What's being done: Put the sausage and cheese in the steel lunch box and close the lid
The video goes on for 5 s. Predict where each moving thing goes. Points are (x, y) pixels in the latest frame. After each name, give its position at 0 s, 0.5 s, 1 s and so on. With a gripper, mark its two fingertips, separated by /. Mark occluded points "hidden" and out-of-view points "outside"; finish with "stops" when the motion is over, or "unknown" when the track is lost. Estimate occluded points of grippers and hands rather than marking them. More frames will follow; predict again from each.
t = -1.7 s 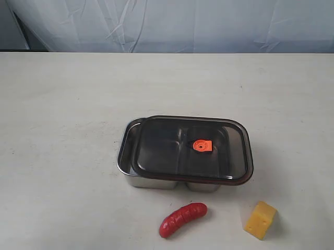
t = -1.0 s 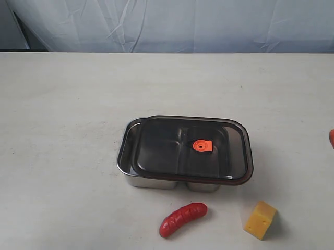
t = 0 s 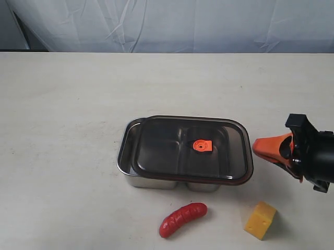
translucent lid with orange valve: (192, 150) (192, 150) (192, 150) (192, 150) (192, 150) (192, 150) (192, 150) (187, 145) (180, 136) (183, 113) (203, 69)
robot's right gripper: (253, 145)/(256, 149) (254, 150)/(265, 163) (254, 150)/(265, 162) (255, 151)/(266, 162) (249, 157)/(260, 168) (241, 160)/(251, 169) (236, 163)/(245, 172) (238, 164)/(242, 168) (232, 149)/(234, 151) (236, 134)/(237, 136) (259, 80)/(262, 81)

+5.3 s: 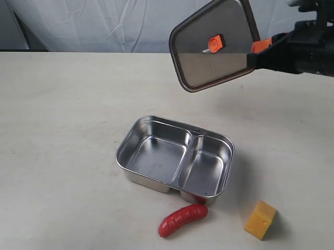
translucent lid with orange valve: (215, 44) (217, 57) (228, 62) (221, 75) (205, 91) (202, 97) stops
robot's right gripper: (252, 50)/(257, 49) (247, 51)/(252, 49) (259, 56)/(263, 53) (231, 85)/(233, 82) (217, 98)/(219, 96) (215, 105)/(227, 94) (255, 23)/(277, 16) (297, 14)/(305, 10) (223, 58)/(237, 52) (131, 39)/(143, 39) (205, 145)/(219, 141)

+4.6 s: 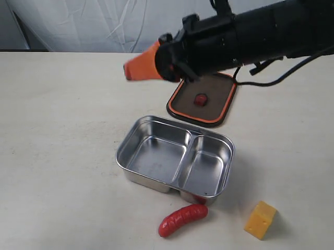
robot's right gripper: (123, 71)/(133, 69) (219, 130)/(234, 126) (238, 154)/(255, 153) (270, 194)/(303, 195) (211, 216)/(237, 196) (202, 247)/(202, 198) outside/(175, 212) outside/(158, 214) outside/(162, 219) (171, 248)/(164, 227) (135, 220)/(132, 196)

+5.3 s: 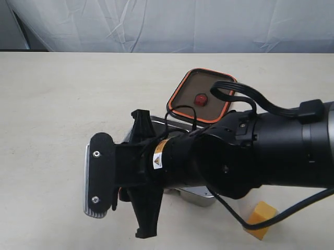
red sausage: hidden hidden (161, 152) (162, 142) (162, 142) (162, 142) hidden (162, 142) stops
yellow cheese wedge: (260, 220) (260, 220) (260, 220) (260, 220) (260, 220) (260, 220) (260, 220) hidden (260, 221) (263, 223) (271, 227)
robot's right gripper: (115, 192)/(114, 169) (127, 142)/(130, 122) (134, 144)/(142, 120) (133, 108)/(156, 94) (262, 51)/(293, 33) (230, 69)/(255, 51) (116, 194)/(132, 166) outside/(293, 236) (258, 210)/(291, 220) (255, 215)/(287, 227) (261, 235)/(293, 248)

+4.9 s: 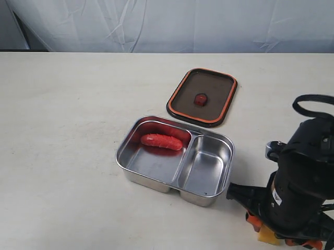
yellow cheese wedge: (271, 227) hidden hidden (282, 220) (283, 220) (284, 220) (284, 220) (283, 221) hidden (244, 157) (227, 151)
robot's right gripper: (259, 228)/(291, 241) (281, 240)/(283, 241) (310, 246)/(318, 246) (300, 227)/(318, 224) (277, 226)/(307, 218) (279, 217)/(307, 208) (279, 221)/(307, 210) (276, 221)/(303, 211) (276, 234)/(299, 226) (250, 192)/(274, 188) (203, 151)/(224, 148)

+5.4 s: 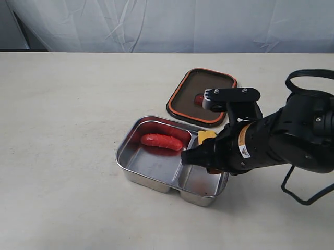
translucent lid with orange valve: (202, 97) (202, 97) (202, 97) (202, 97) (202, 97) (201, 97) (200, 97) (200, 86) (205, 67) (217, 55) (225, 61)
yellow cheese wedge: (210, 145) (202, 166) stops
robot's right gripper: (202, 161)/(223, 158) (203, 151)/(225, 149) (227, 89)/(249, 93) (220, 89)/(239, 91) (221, 101)/(239, 101) (218, 107)/(235, 108) (224, 108)/(228, 108) (227, 89)/(228, 90) (234, 66)/(235, 66) (248, 54)/(249, 54) (274, 53)/(275, 53)

